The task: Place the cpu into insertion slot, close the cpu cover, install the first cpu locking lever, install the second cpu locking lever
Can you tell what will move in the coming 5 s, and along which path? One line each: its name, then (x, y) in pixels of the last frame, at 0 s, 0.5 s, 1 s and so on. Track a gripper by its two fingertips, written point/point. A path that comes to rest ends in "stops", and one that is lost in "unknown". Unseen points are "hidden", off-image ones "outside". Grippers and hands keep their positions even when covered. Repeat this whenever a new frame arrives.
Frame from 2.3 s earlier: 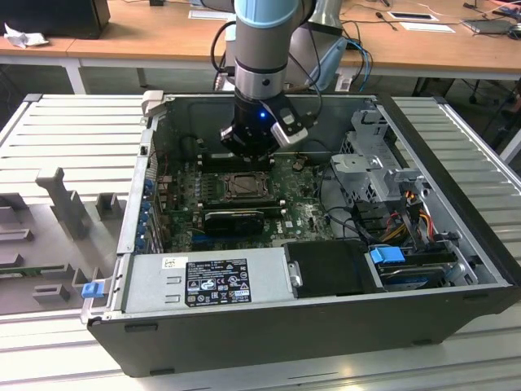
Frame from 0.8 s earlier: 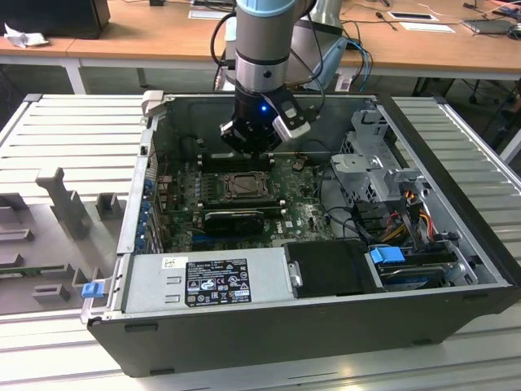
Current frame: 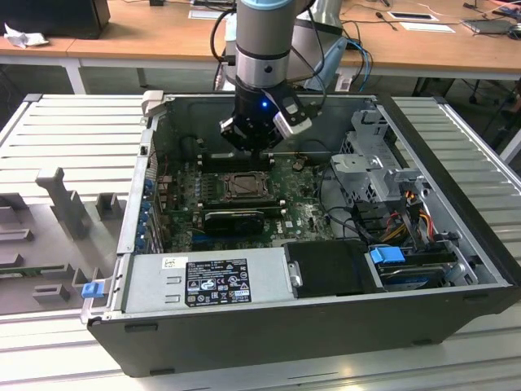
gripper: (254, 166)/(254, 166) (254, 165)/(254, 165) (255, 168)/(255, 168) (255, 172)/(255, 172) (256, 175)/(255, 175) (256, 176)/(255, 177) (256, 181)/(256, 181) (257, 184)/(257, 185) (257, 189)/(257, 189) (256, 191)/(255, 191) (248, 190)/(247, 191)

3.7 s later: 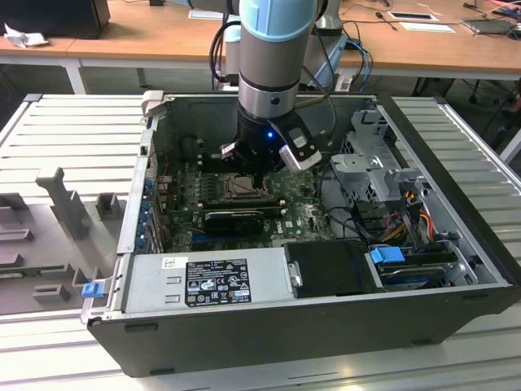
gripper: (257, 186)/(257, 186) (258, 191)/(257, 191) (253, 190)/(253, 190) (242, 191)/(241, 191) (236, 196)/(236, 196) (233, 199)/(232, 199) (228, 199)/(228, 199) stops

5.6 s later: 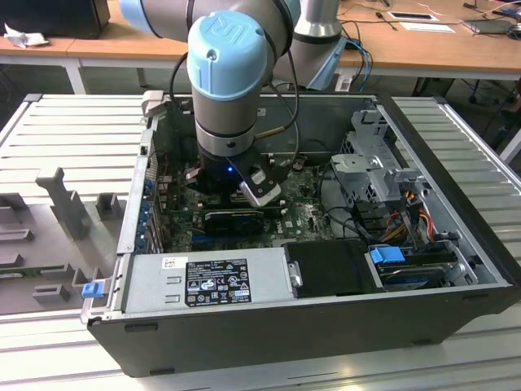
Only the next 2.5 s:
gripper: (225, 200)/(225, 200) (225, 200)/(225, 200) (225, 199)/(224, 199) (224, 199)/(224, 199) (223, 194)/(223, 195) (223, 189)/(223, 189)

